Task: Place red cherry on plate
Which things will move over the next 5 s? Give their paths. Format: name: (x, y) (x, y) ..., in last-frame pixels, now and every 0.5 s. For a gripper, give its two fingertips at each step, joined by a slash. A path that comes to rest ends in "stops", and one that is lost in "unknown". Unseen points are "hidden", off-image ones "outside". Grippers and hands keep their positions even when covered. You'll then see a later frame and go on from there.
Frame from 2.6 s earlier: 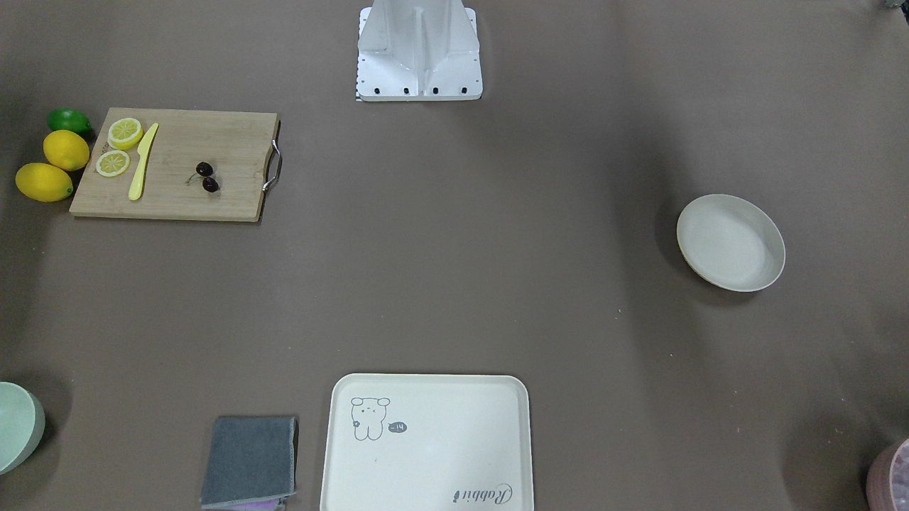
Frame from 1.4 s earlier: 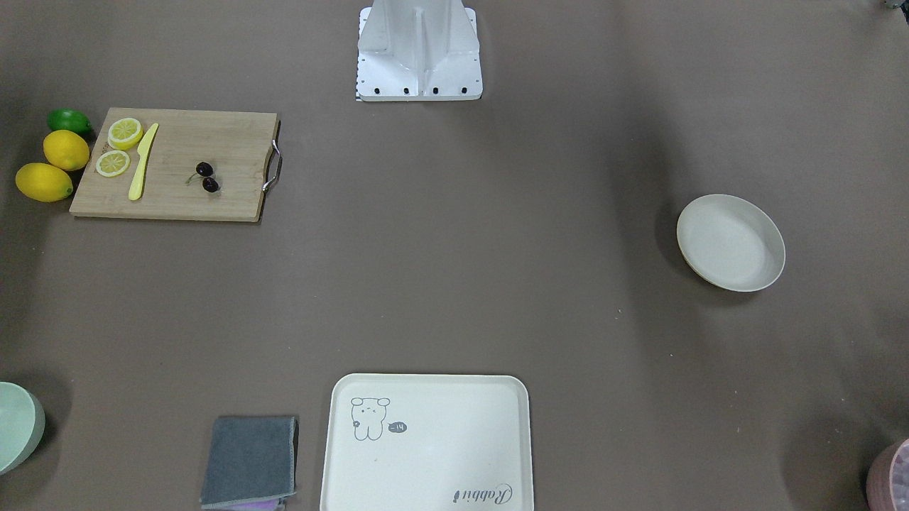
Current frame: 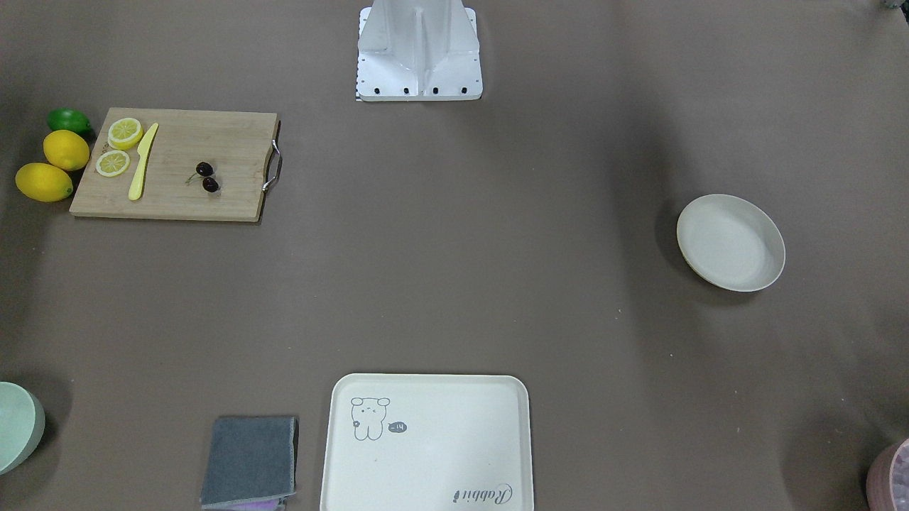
round white plate: (730, 243) (730, 243) (730, 243) (730, 243) (730, 243) (728, 241) (722, 237) (717, 233) (712, 230) (705, 230) (663, 242)
robot's left gripper: outside outside outside outside/(900, 214) (846, 254)/(800, 237) (794, 262)/(752, 245) (775, 260)/(747, 249) (756, 249)/(748, 246) (754, 248)/(748, 245) (753, 246)/(749, 244) (725, 256)/(722, 255)

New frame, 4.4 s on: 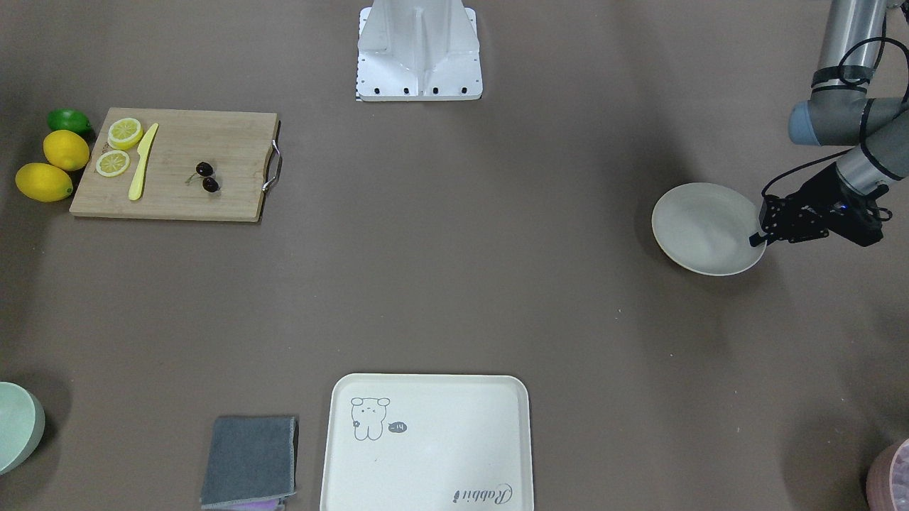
round white plate: (709, 229) (675, 240) (595, 259) (495, 253) (436, 243) (424, 242) (425, 247) stops
robot's left gripper: (754, 246)/(750, 244) (730, 253)/(727, 252) (661, 272)/(658, 270) (538, 259)/(536, 258) (476, 243)/(473, 243) (475, 244)/(472, 243) (476, 245)/(472, 244) (520, 262)/(482, 254) (559, 286)/(514, 275) (570, 291)/(525, 280) (571, 292)/(526, 281)
robot's right gripper: outside outside outside outside outside (76, 205)/(22, 210) (149, 203)/(97, 207) (200, 192)/(148, 198) (228, 183)/(178, 195) (234, 185)/(188, 195) (212, 184)/(202, 186)

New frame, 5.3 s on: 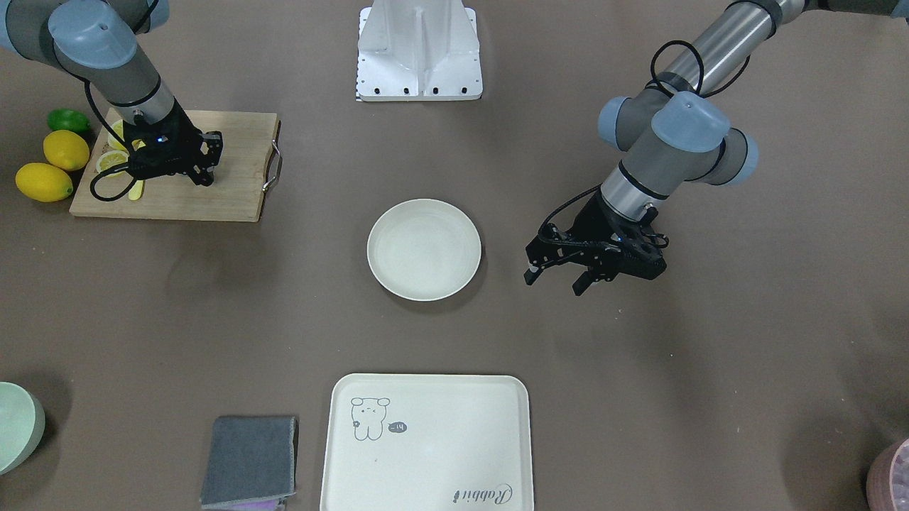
pair of dark red cherries: (203, 172) hidden hidden hidden hidden (422, 251) stops
robot's left gripper: (573, 293)/(528, 283) (612, 308)/(565, 299) (695, 323)/(647, 316) (770, 315)/(724, 312) (840, 305)/(791, 300) (846, 301)/(798, 296) (850, 295)/(803, 290) (882, 281)/(837, 273) outside/(868, 264) outside outside
robot's right gripper: (215, 181)/(204, 184) (255, 187)/(244, 190) (297, 198)/(286, 201) (350, 232)/(339, 234) (400, 252)/(389, 253) (425, 258)/(414, 259) (448, 253)/(409, 254) (375, 258)/(319, 256) (146, 258)/(83, 258) outside outside

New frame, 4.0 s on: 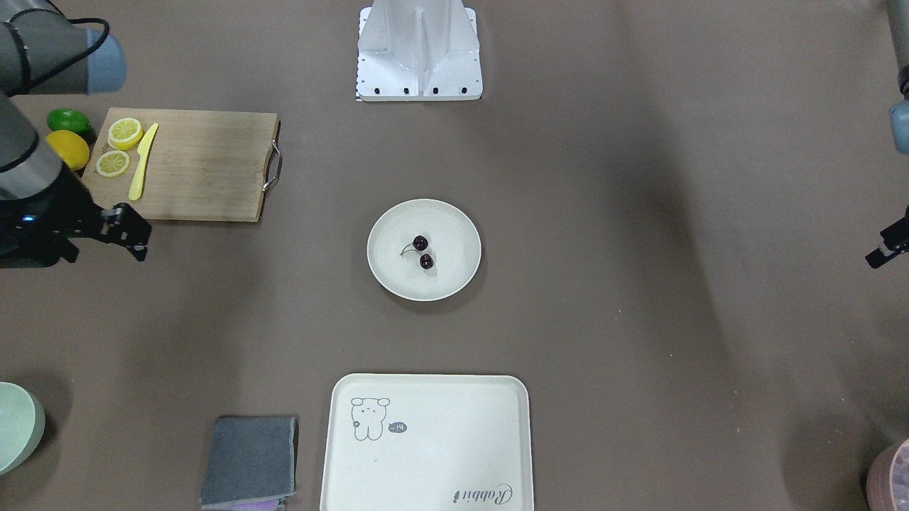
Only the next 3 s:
robot's left gripper: outside/(868, 264) outside outside outside outside stops
robot's right gripper: (146, 258)/(83, 258) outside outside outside outside outside outside

